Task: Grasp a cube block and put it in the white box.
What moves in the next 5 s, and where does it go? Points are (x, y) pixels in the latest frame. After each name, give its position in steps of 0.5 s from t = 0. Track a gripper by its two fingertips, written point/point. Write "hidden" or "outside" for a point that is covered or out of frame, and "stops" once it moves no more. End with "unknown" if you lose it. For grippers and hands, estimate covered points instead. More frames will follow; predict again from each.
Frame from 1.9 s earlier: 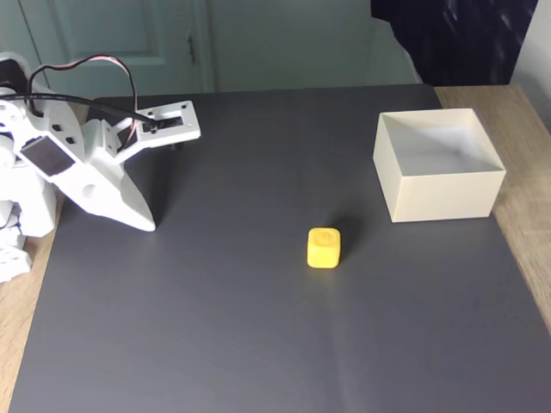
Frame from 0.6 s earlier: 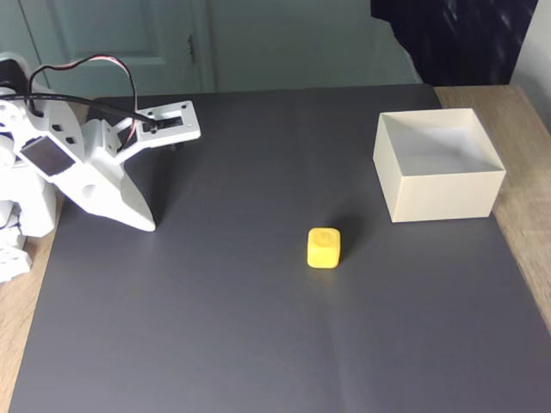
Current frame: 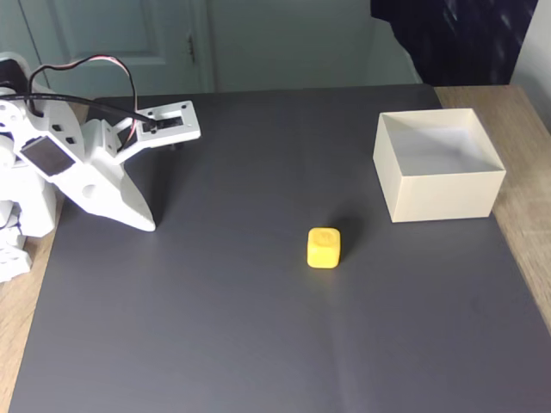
gripper: (154, 230)/(155, 229) (154, 230)/(155, 229) (154, 230)/(155, 229) (154, 230)/(155, 229) (154, 230)/(155, 229) (154, 233)/(154, 232) (177, 242)/(178, 242) (216, 209)/(217, 209) (293, 218)/(294, 217) (337, 236)/(353, 220) (332, 263)/(366, 235)

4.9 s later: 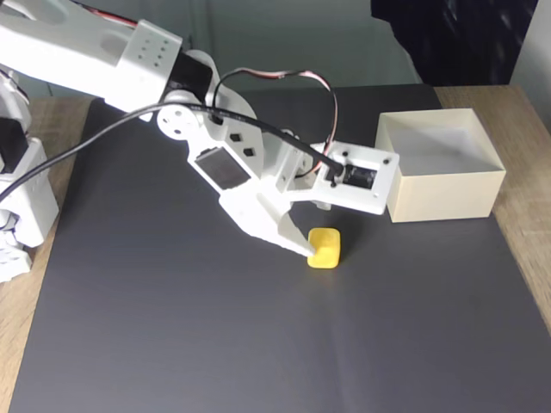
yellow cube block: (324, 248) (324, 248) (324, 248) (324, 248) (324, 249) (349, 188) (385, 83) (420, 100) (440, 126) (428, 155) (417, 167)
gripper: (330, 260)/(362, 232) (335, 275)/(370, 248) (334, 282)/(370, 256) (334, 276)/(365, 252) (328, 274)/(344, 263) (360, 204)/(373, 189) (405, 93)/(413, 73) (470, 101)/(477, 82) (465, 131)/(473, 113) (472, 133)/(493, 84) (455, 151)/(463, 135)

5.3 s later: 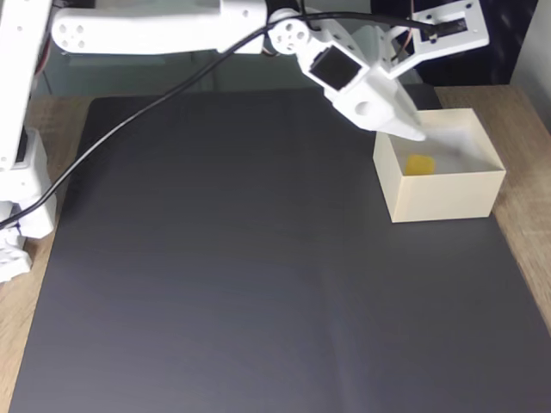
gripper: (438, 131)/(439, 131) (383, 118)/(383, 117) (309, 106)/(310, 105) (261, 134)/(261, 134) (234, 154)/(234, 153) (224, 164)/(224, 163) (186, 210)/(187, 210) (174, 219)/(174, 218) (162, 220)/(162, 219) (153, 224)/(154, 224) (153, 227)/(154, 227)

